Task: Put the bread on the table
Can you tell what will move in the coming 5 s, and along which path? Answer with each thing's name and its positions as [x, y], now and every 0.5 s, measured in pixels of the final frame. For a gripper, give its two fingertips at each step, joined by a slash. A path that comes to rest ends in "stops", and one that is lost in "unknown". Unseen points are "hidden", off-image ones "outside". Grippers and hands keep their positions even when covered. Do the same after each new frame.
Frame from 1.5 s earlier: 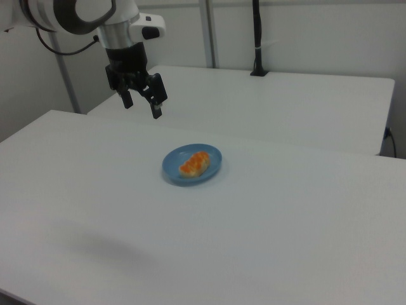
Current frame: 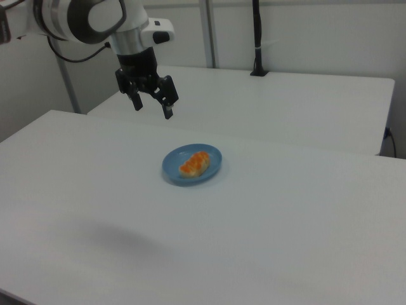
orange-topped bread roll: [195, 165] [195, 165] [195, 165] [195, 165] [194, 164] [187, 165] [171, 167] [156, 169] [150, 184] [146, 199] [145, 205]
gripper: [169, 117]/[142, 109] [187, 128]/[161, 121] [188, 148]/[168, 139] [196, 160]/[177, 154] [198, 165]/[180, 160] [195, 167]/[188, 165] [194, 154]/[187, 153] [159, 166]/[149, 166] [147, 193]/[137, 192] [147, 201]/[138, 200] [152, 203]/[136, 202]

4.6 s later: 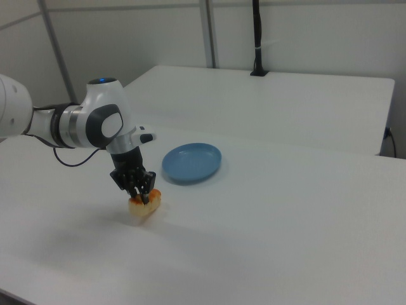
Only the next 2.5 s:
gripper: [147, 202]/[138, 200] [154, 202]/[133, 200] [163, 182]/[139, 179] [168, 126]/[144, 118] [174, 116]/[146, 109] [167, 115]/[139, 108]

